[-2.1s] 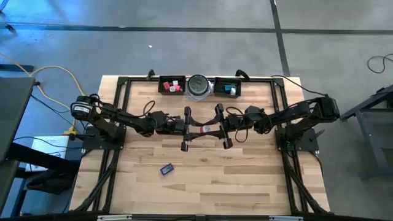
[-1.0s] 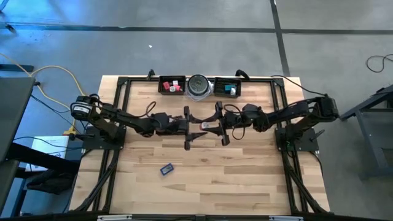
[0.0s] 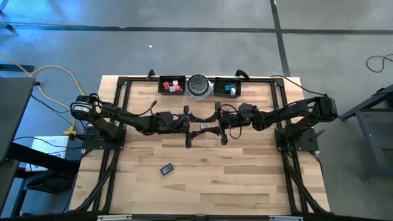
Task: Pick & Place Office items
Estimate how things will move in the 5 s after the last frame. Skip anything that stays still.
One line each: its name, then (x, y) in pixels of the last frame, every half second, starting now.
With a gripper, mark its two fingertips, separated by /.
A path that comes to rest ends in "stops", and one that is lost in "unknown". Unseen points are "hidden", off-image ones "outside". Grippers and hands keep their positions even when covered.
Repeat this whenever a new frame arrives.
pink bottle with white cap: (204, 126) (204, 126) (204, 126) (204, 126) (204, 126) (203, 126) (195, 121) (176, 110) (164, 106) (154, 103) (148, 99)
robot's left gripper: (207, 121)/(208, 130) (208, 121)/(209, 130) (208, 122)/(209, 130) (208, 123)/(209, 129) (208, 123)/(208, 129) (208, 122)/(208, 128) (204, 119)/(205, 125) (183, 105)/(184, 111) (161, 101)/(163, 107) (158, 100)/(160, 104) (151, 98)/(154, 102)
robot's right gripper: (201, 128)/(200, 123) (201, 130)/(200, 124) (201, 130)/(201, 125) (201, 130)/(201, 125) (202, 130)/(201, 124) (201, 128)/(200, 116) (207, 120)/(208, 106) (215, 118)/(216, 105) (220, 118)/(221, 106) (231, 119)/(232, 107) (237, 122)/(239, 111)

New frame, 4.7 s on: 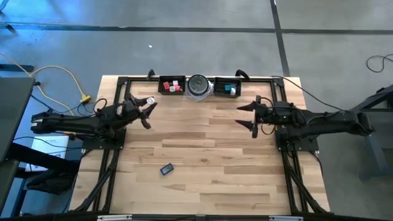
pink bottle with white cap: (151, 101) (146, 97) (146, 92) (152, 88) (161, 86) (170, 83) (176, 82) (177, 83) (177, 83) (179, 88) (179, 88)
robot's left gripper: (154, 98)/(157, 102) (149, 96)/(152, 100) (149, 91)/(152, 94) (153, 87)/(156, 90) (164, 84)/(167, 87) (172, 81)/(175, 84) (179, 80)/(182, 83) (178, 82)/(181, 84) (178, 82)/(182, 84) (178, 80)/(183, 83) (173, 73)/(178, 78)

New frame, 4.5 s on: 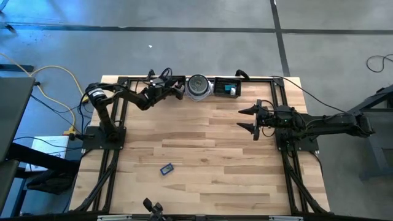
robot's left gripper: (178, 80)/(183, 83) (173, 73)/(178, 78) (156, 87)/(160, 93) (154, 111)/(154, 119) (155, 135)/(153, 142) (160, 153)/(157, 160) (168, 157)/(169, 163) (157, 157)/(162, 162) (157, 167)/(161, 173) (162, 165)/(166, 171) (162, 166)/(166, 172)
robot's right gripper: (236, 123)/(238, 112) (237, 121)/(239, 111) (240, 120)/(242, 109) (240, 120)/(242, 109) (239, 124)/(240, 114) (232, 125)/(232, 115) (230, 126)/(230, 116) (230, 129)/(231, 119) (230, 133)/(230, 123) stops

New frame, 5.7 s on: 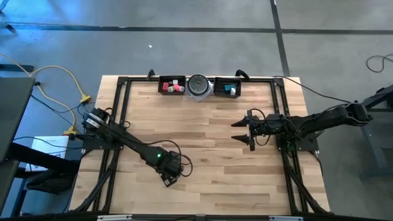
robot's left gripper: (164, 168)/(167, 174) (166, 168)/(169, 174) (164, 170)/(168, 176) (165, 171)/(167, 175) (166, 165)/(168, 170) (167, 153)/(169, 158) (158, 132)/(161, 137) (148, 125)/(151, 130) (156, 139)/(155, 146) (161, 138)/(159, 144) (164, 134)/(163, 140)

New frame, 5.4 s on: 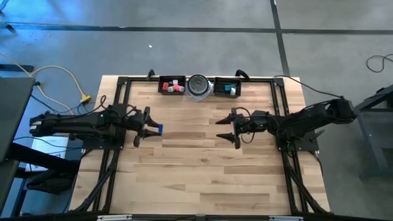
small blue box: (160, 130) (158, 124) (170, 121) (187, 120) (195, 119) (202, 120) (202, 121) (202, 123) (202, 123) (202, 121) (203, 119)
robot's left gripper: (163, 129)/(161, 134) (156, 122)/(156, 127) (170, 120)/(171, 125) (184, 117)/(185, 122) (192, 115)/(193, 120) (199, 115)/(200, 120) (200, 116)/(201, 122) (200, 118)/(201, 123) (201, 121)/(201, 124) (200, 121)/(200, 123) (186, 120)/(187, 122)
robot's right gripper: (216, 135)/(215, 124) (220, 124)/(221, 114) (212, 123)/(213, 114) (209, 126)/(210, 117) (209, 123)/(210, 116) (208, 124)/(209, 117) (201, 128)/(202, 120) (201, 126)/(202, 120) (202, 122)/(202, 121) (202, 123)/(202, 121) (204, 119)/(204, 117)

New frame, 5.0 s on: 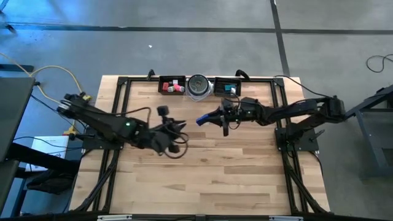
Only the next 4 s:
small blue box: (203, 119) (215, 108) (226, 96) (234, 90) (237, 87) (234, 88) (230, 89) stops
robot's left gripper: (186, 120)/(187, 122) (164, 116)/(165, 118) (158, 127)/(159, 129) (157, 134)/(158, 135) (160, 138)/(161, 139) stops
robot's right gripper: (204, 119)/(204, 117) (219, 109)/(219, 107) (226, 97)/(227, 95) (235, 91)/(236, 90) (241, 86)/(242, 85) (238, 85)/(238, 85) (230, 87)/(231, 87) (233, 86)/(234, 87) (233, 87)/(234, 87)

